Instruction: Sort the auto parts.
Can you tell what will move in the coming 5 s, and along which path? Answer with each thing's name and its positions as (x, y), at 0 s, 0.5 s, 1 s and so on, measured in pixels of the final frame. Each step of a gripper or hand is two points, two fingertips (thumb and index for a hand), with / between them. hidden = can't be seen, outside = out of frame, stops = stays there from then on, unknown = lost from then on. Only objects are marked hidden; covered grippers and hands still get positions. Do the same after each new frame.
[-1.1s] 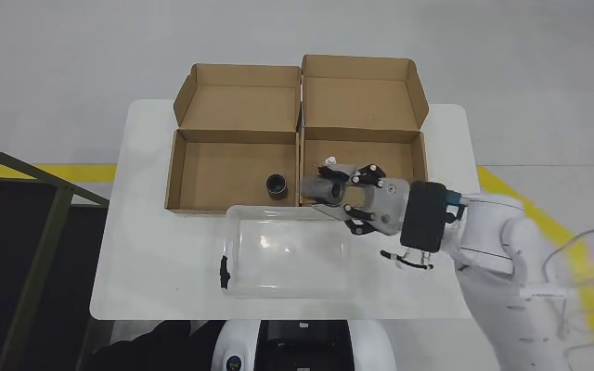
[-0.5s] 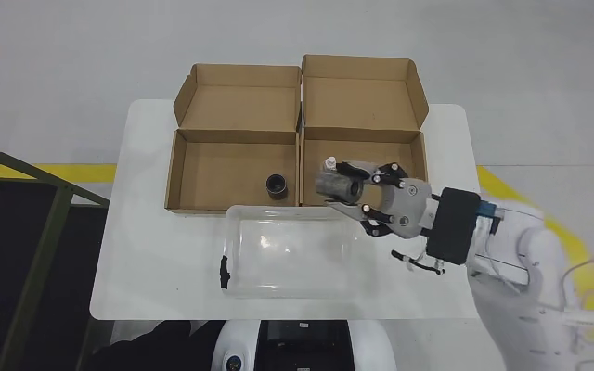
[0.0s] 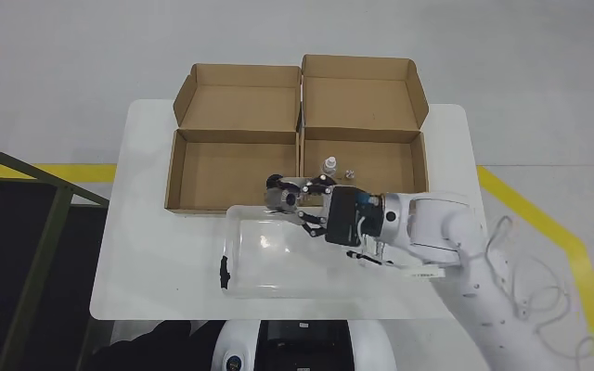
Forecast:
silver metal cylindrical part: (282, 198) (258, 191) hidden hidden hidden hidden hidden hidden hidden hidden (248, 185)
white handheld controller: hidden hidden hidden (64, 367) (74, 361) (83, 359) hidden hidden hidden hidden hidden
human hand: outside outside outside (84, 364)/(49, 369) (95, 355)/(52, 367) (102, 352)/(61, 364) outside outside outside outside outside
robot's right gripper: (272, 209)/(277, 186) (247, 200)/(252, 181) (234, 194)/(238, 177) (231, 191)/(235, 175) (233, 189)/(237, 174) (237, 189)/(241, 175) (233, 192)/(241, 168) (218, 189)/(226, 159) (236, 217)/(252, 155) (283, 213)/(311, 149) (345, 203)/(386, 151)

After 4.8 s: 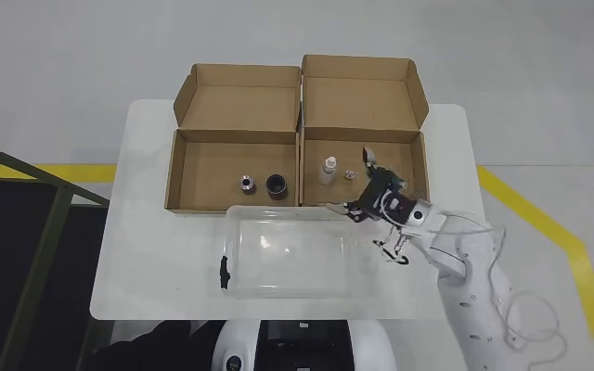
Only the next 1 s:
robot's right gripper: (321, 206)/(358, 149) (375, 198)/(422, 153) (400, 207)/(452, 164)

